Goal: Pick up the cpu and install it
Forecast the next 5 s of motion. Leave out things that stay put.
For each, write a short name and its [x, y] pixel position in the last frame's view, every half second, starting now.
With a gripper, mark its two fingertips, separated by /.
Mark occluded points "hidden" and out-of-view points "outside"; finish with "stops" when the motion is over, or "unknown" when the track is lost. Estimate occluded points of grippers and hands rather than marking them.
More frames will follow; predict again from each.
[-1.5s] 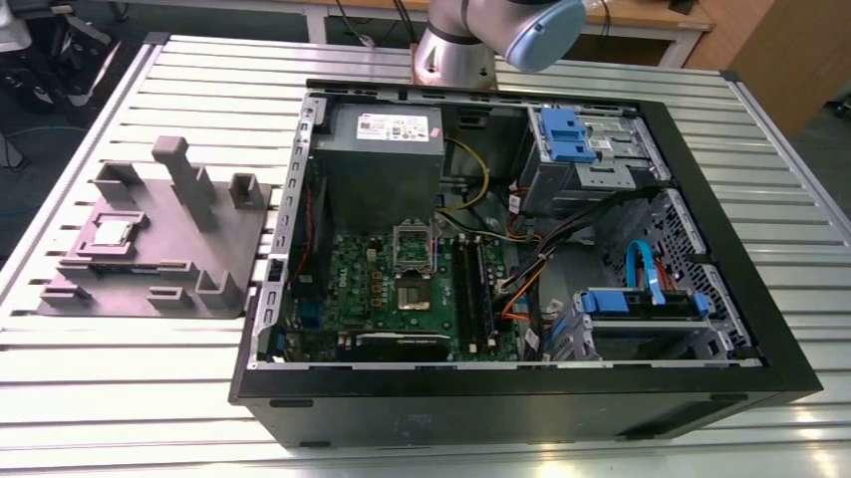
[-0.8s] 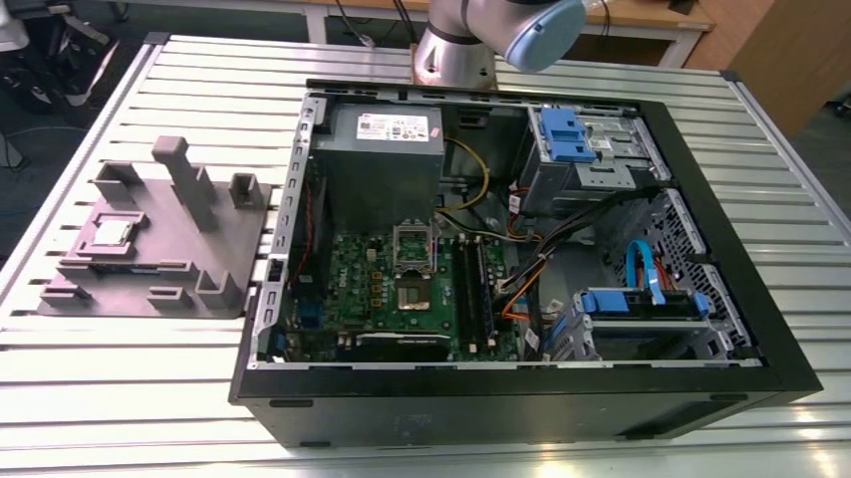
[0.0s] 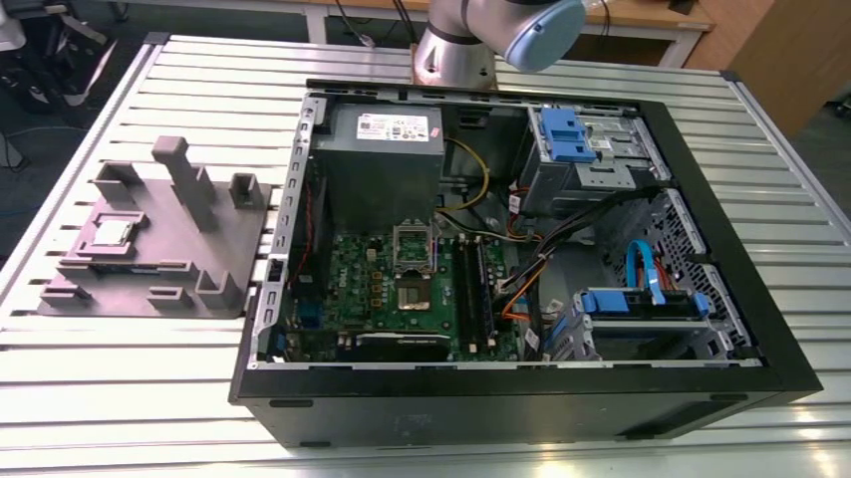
gripper: [88, 132]/[88, 132] [86, 132]/[86, 132] [85, 132]/[85, 132] [84, 132]/[84, 132] [83, 132]/[82, 132] [81, 132]/[81, 132] [79, 132]/[79, 132] [73, 132]/[73, 132] [62, 132]/[62, 132] [49, 132]/[49, 132] [41, 132]/[41, 132]

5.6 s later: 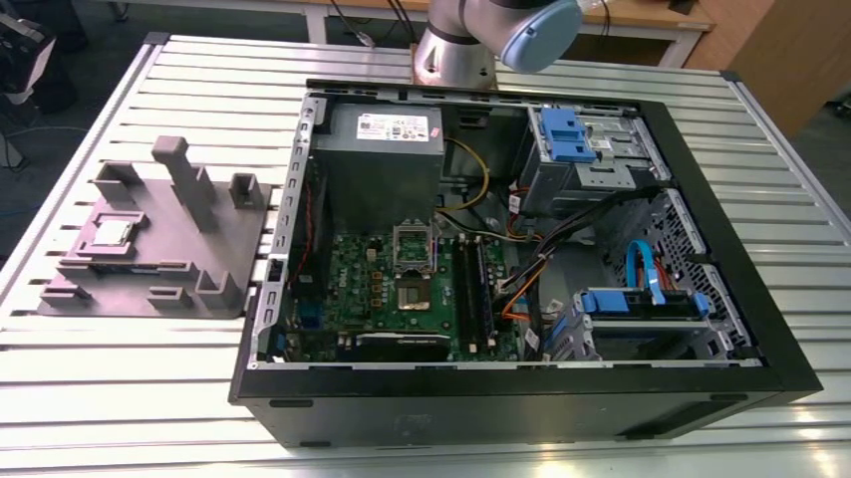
gripper: [37, 132]/[37, 132] [37, 132]/[37, 132] [37, 132]/[37, 132] [44, 133]/[29, 131] [55, 133]/[17, 129] [62, 132]/[7, 127] [62, 132]/[7, 127] [62, 132]/[7, 128] [65, 136]/[10, 132] stops

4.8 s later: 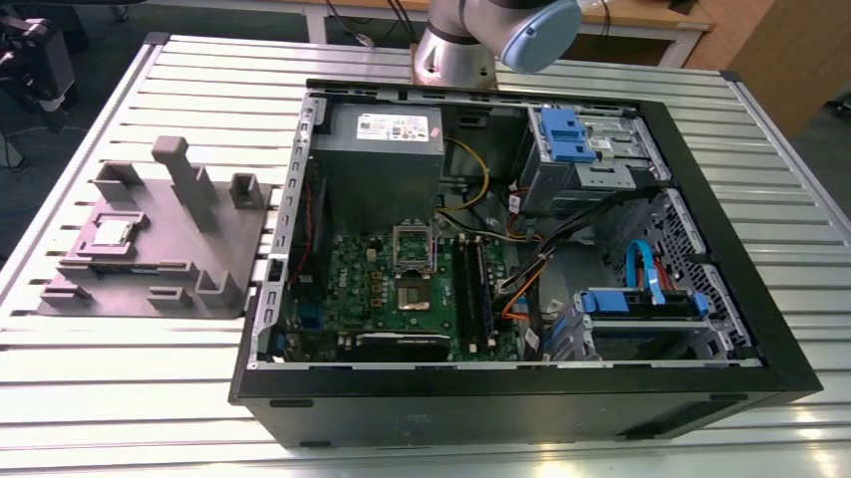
gripper: [66, 137]/[11, 133] [68, 139]/[13, 135] [68, 140]/[14, 136] [69, 141]/[15, 137] [70, 142]/[15, 138] [71, 144]/[16, 140] [72, 147]/[18, 143] [73, 148]/[19, 144] [75, 151]/[21, 147] stops

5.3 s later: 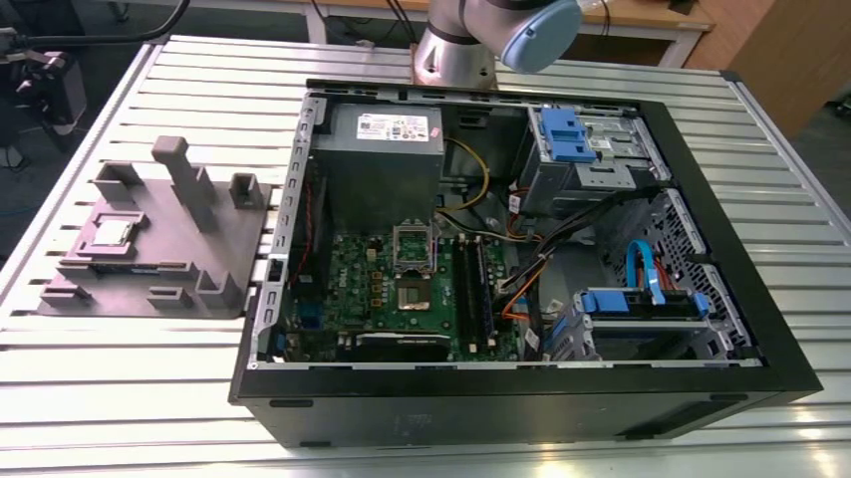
gripper: [77, 158]/[24, 153] [79, 160]/[26, 156] [80, 163]/[27, 158] [81, 165]/[28, 160] [81, 168]/[29, 163] [83, 171]/[31, 166] [86, 166]/[35, 161] [88, 166]/[37, 161] [92, 167]/[42, 163] stops

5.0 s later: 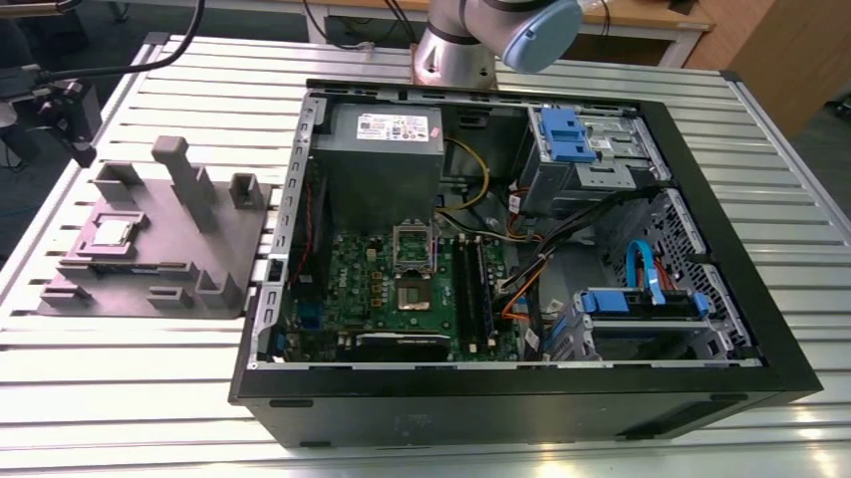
gripper: [96, 170]/[46, 167] [96, 171]/[47, 168] [98, 173]/[48, 170] [98, 174]/[49, 171] [98, 175]/[49, 172] [99, 180]/[50, 177] [100, 182]/[51, 179] [99, 183]/[50, 180] [98, 183]/[50, 180] [98, 183]/[50, 180] [104, 188]/[56, 186]

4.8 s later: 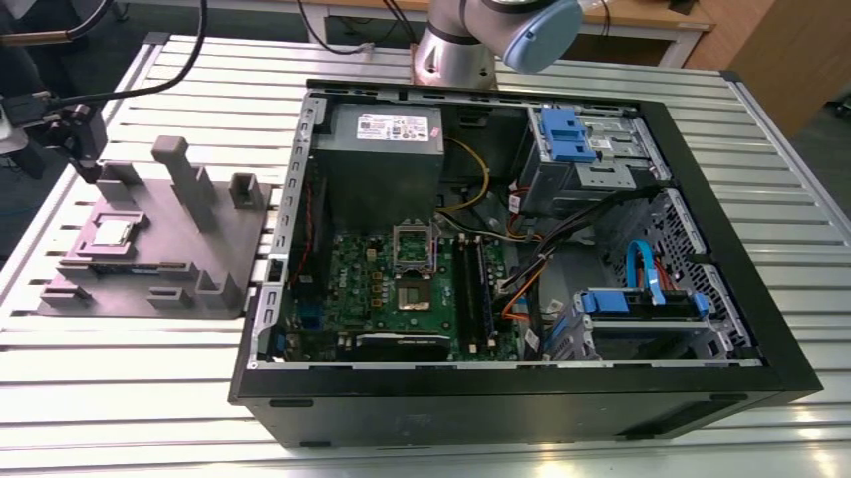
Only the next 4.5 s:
gripper: [101, 186]/[53, 183] [105, 194]/[57, 191] [112, 200]/[64, 198] [117, 204]/[70, 202] [117, 204]/[70, 202] [117, 204]/[70, 202] [118, 204]/[71, 202] [119, 206]/[72, 204] [128, 210]/[82, 209] [131, 214]/[85, 214]

